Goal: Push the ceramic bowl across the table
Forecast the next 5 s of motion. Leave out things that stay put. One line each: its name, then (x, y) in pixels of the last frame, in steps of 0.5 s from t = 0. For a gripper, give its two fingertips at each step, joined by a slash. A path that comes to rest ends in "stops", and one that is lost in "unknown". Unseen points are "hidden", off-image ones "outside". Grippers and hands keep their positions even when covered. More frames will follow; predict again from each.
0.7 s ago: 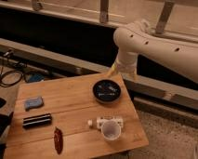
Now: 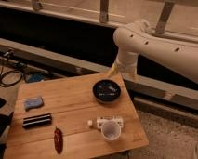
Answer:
robot's right gripper: (110, 78)/(134, 81) (110, 78)/(134, 81) (110, 78)/(134, 81) (112, 79)/(128, 81) (115, 78)/(125, 80) (117, 80)/(124, 81) (118, 81)/(124, 82) (119, 82)/(125, 84) (119, 83)/(125, 85) (120, 84)/(126, 86) (121, 85)/(126, 88)

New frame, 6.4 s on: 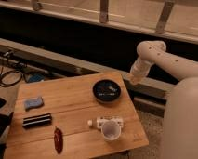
dark ceramic bowl: (107, 92) (107, 92) (107, 92) (107, 92) (107, 92) (107, 92) (107, 92) (107, 92) (105, 92) (103, 92) (99, 92)
robot's right gripper: (129, 82)/(134, 84) (128, 83)/(134, 85) (128, 84)/(133, 86) (128, 86)/(132, 88) (126, 86)/(131, 88) (125, 87)/(130, 89) (124, 88)/(128, 90) (121, 89)/(126, 90) (119, 89)/(124, 91) (117, 89)/(121, 91) (113, 89)/(118, 91)

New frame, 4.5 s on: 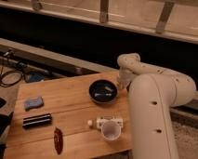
dark ceramic bowl: (103, 92) (99, 92) (96, 93) (92, 93) (88, 94) (86, 94) (84, 94) (80, 95) (78, 96) (76, 96) (74, 97)
robot's right gripper: (117, 89)/(121, 91) (113, 89)/(118, 91) (109, 89)/(114, 91) (106, 89)/(110, 91) (104, 89)/(108, 90) (101, 89)/(106, 90) (97, 88)/(102, 89) (94, 89)/(99, 89) (93, 89)/(98, 90) (91, 90)/(96, 91) (90, 91)/(94, 91)

